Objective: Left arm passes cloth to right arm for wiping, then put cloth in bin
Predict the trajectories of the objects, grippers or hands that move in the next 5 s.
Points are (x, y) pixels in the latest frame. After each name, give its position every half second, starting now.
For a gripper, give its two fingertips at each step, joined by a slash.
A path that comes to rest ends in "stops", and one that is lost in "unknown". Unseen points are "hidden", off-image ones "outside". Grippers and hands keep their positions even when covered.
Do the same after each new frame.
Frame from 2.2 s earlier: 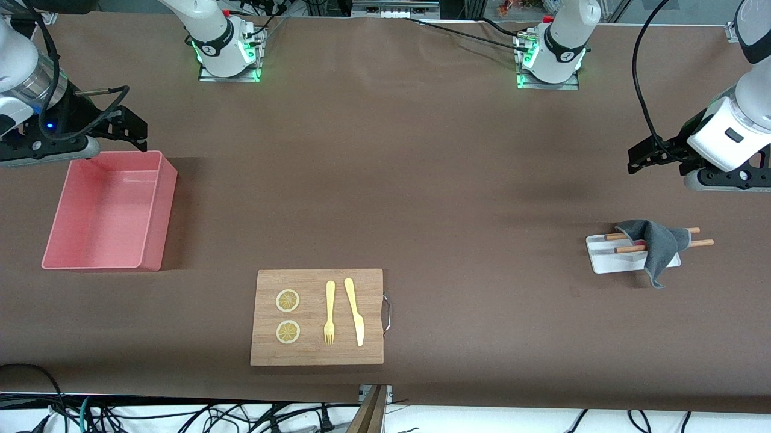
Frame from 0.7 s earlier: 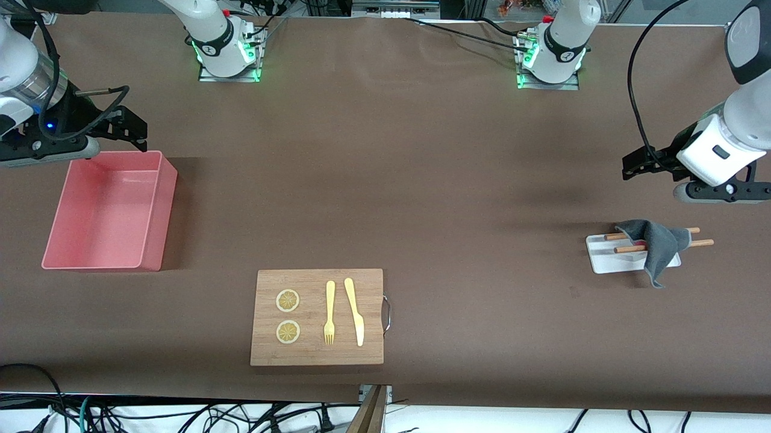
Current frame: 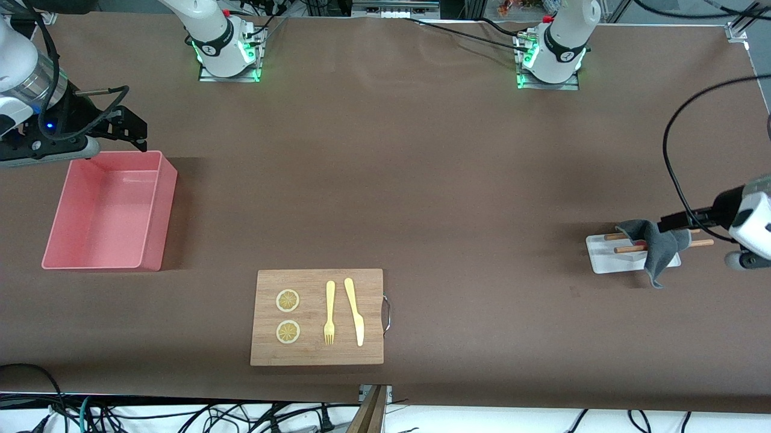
grey cloth: (658, 245) (658, 245) (658, 245) (658, 245) (658, 245) (658, 244) (657, 241) (657, 232) (622, 201) (546, 180) (493, 196)
robot's left gripper: (660, 227)/(703, 222) (658, 274)/(695, 267) (633, 288)/(666, 281) (631, 284)/(663, 277) (637, 282)/(649, 280) (645, 281)/(645, 281) (654, 279)/(654, 279) (692, 245)/(693, 245) (660, 180)/(661, 180) (549, 158)/(550, 158) (507, 170)/(507, 171)
robot's right gripper: (92, 155)/(142, 149) (92, 157)/(142, 150) (91, 157)/(142, 151) (92, 157)/(142, 151) (92, 157)/(142, 151) (92, 157)/(142, 151) (92, 157)/(142, 151) (92, 157)/(142, 151) (92, 157)/(142, 151) (93, 157)/(144, 150) (108, 157)/(158, 148)

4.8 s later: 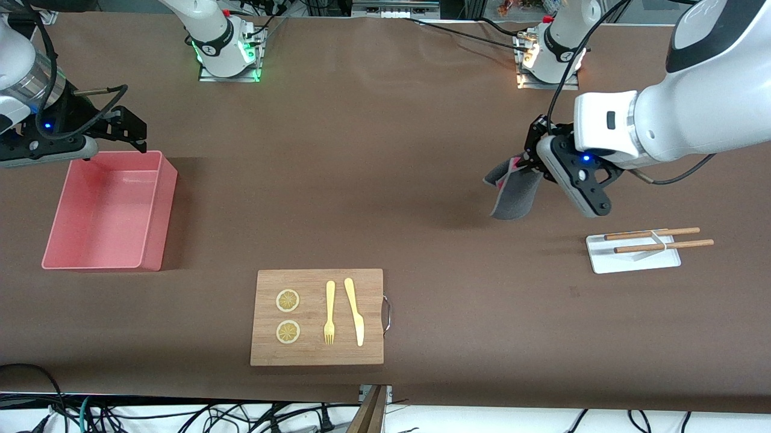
grey cloth: (513, 189) (470, 203) (435, 199) (450, 202) (437, 191) (428, 189) (399, 185) (399, 184) (396, 187) (399, 195) (399, 202)
robot's left gripper: (521, 162)/(521, 163) (472, 169)/(473, 169) (434, 167)/(435, 167) (435, 165)/(435, 166) (428, 157)/(428, 158) (386, 140)/(386, 141) (372, 147)/(372, 148) (373, 148)/(373, 149) (373, 149)/(373, 150) (374, 150)/(374, 151) (376, 140)/(382, 167)
robot's right gripper: (91, 157)/(142, 150) (150, 158)/(196, 139) (237, 169)/(260, 131) (292, 188)/(299, 145) (335, 200)/(335, 158) (379, 211)/(383, 170) (394, 210)/(399, 171) (401, 198)/(403, 186) (398, 196)/(398, 195) stops

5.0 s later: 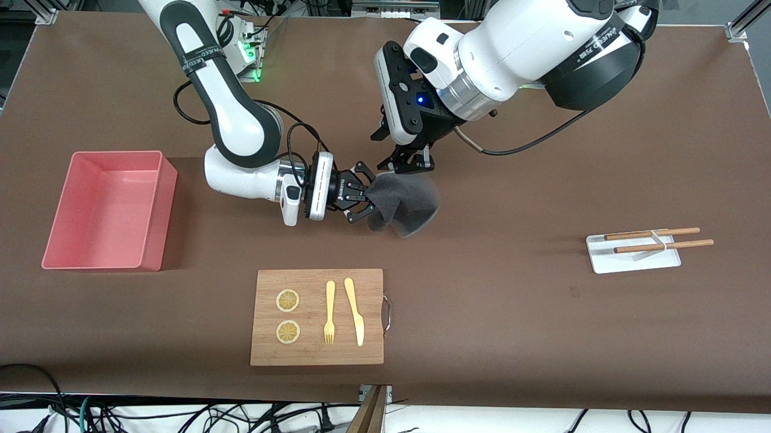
grey cloth: (401, 202) (370, 207) (339, 212) (279, 216) (217, 215) (229, 220) (275, 228) (334, 236) (335, 238) (288, 238) (252, 232)
robot's left gripper: (376, 141)/(381, 166) (384, 125)/(397, 174) (490, 117)/(517, 162) (597, 173)/(636, 198) (626, 178)/(676, 189) (630, 166)/(680, 171) (621, 165)/(669, 170) stops
robot's right gripper: (396, 199)/(396, 198) (383, 204)/(383, 203) (339, 200)/(340, 199) (260, 197)/(261, 196) (188, 192)/(189, 191) (228, 210)/(228, 209) (288, 228)/(288, 227) (358, 228)/(359, 228) (340, 242)/(340, 242) (295, 252)/(295, 252) (227, 241)/(227, 241)

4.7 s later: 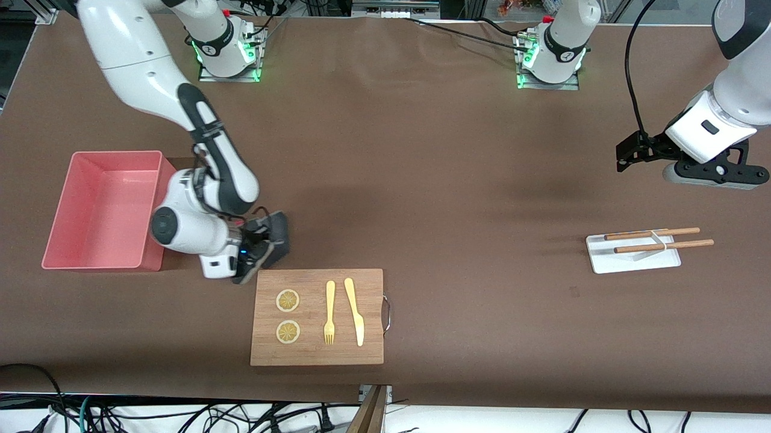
grey cloth: (270, 238) (241, 229) (271, 226) (317, 229) (331, 234) (286, 241) (201, 225) (120, 200) (91, 197) (91, 206) (134, 218)
robot's right gripper: (267, 251)/(267, 250) (223, 236)/(223, 236) (280, 231)/(280, 230) (338, 233)/(338, 233) (351, 234)/(352, 234) (270, 228)/(271, 228) (182, 193)/(183, 192) (93, 171)/(94, 171) (60, 166)/(61, 166) (66, 172)/(66, 172) (61, 178)/(85, 177)

